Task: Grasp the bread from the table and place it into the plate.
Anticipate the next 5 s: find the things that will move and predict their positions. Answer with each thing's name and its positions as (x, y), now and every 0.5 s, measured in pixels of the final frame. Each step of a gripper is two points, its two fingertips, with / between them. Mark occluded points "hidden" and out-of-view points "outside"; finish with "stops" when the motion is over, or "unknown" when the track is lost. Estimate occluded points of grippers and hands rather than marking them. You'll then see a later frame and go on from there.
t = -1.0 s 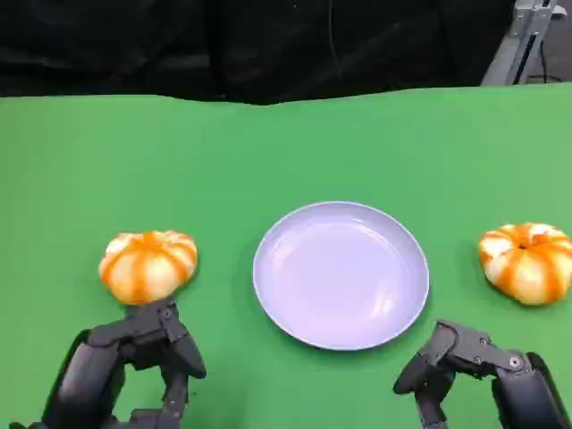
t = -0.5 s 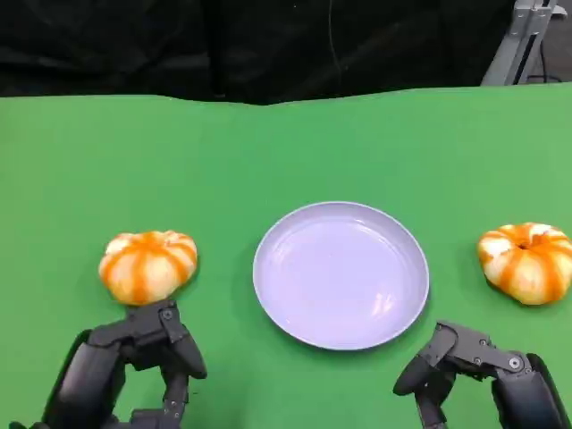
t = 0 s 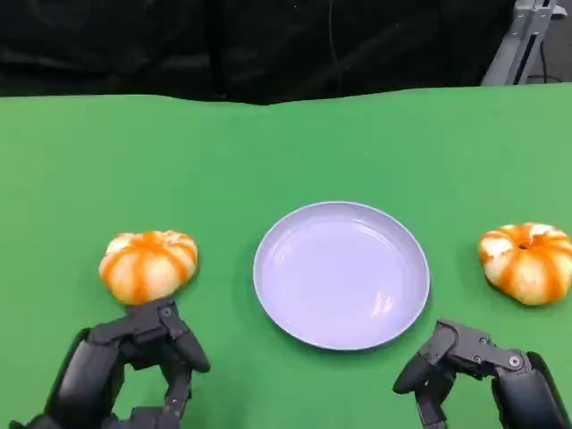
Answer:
orange-striped round bread: (148, 266) (148, 266) (148, 266) (148, 266) (155, 265) (188, 234) (248, 211) (315, 229) (340, 276) stops
left robot gripper: (177, 356)/(206, 369) (197, 362)/(201, 266) (188, 330)/(172, 230) (183, 309)/(163, 230) (174, 290)/(169, 241) (193, 269)/(197, 216) (243, 253)/(255, 195) (306, 266)/(324, 206) (327, 297)/(357, 222) (318, 296)/(337, 204) (285, 295)/(299, 194)
right robot gripper: (429, 377)/(395, 390) (428, 376)/(394, 389) (424, 377)/(390, 390) (422, 379)/(388, 391) (420, 380)/(386, 392) stops

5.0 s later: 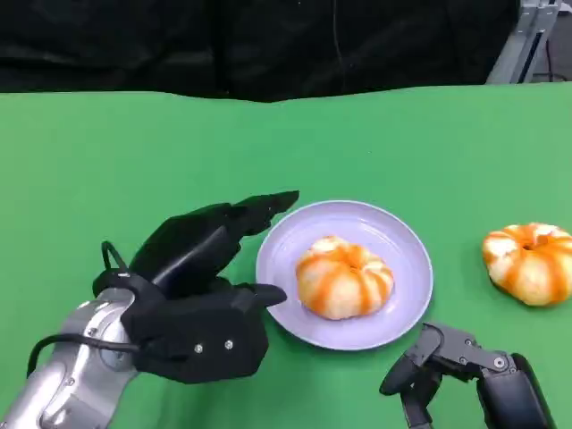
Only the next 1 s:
left robot gripper: (285, 295)/(299, 194) (223, 313)/(248, 281) (181, 364)/(210, 374)
right robot gripper: (416, 379)/(382, 391) (415, 382)/(381, 394) (426, 387)/(392, 401)

